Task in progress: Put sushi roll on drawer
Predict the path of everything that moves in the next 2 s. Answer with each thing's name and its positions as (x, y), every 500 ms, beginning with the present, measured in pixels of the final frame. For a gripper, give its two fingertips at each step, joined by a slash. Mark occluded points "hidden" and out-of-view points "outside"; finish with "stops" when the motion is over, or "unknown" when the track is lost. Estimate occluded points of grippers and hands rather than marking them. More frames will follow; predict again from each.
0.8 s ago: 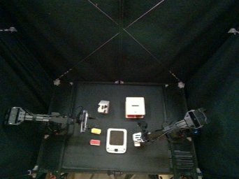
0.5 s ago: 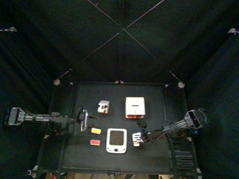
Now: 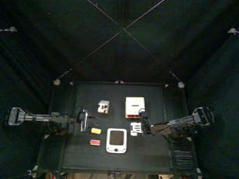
white sushi roll: (134, 133) (136, 119) (137, 110) (136, 108) (135, 109)
robot's right gripper: (130, 128)/(136, 128) (134, 114)/(140, 114) (135, 103)/(141, 104) (132, 103)/(138, 104) (132, 103)/(138, 104)

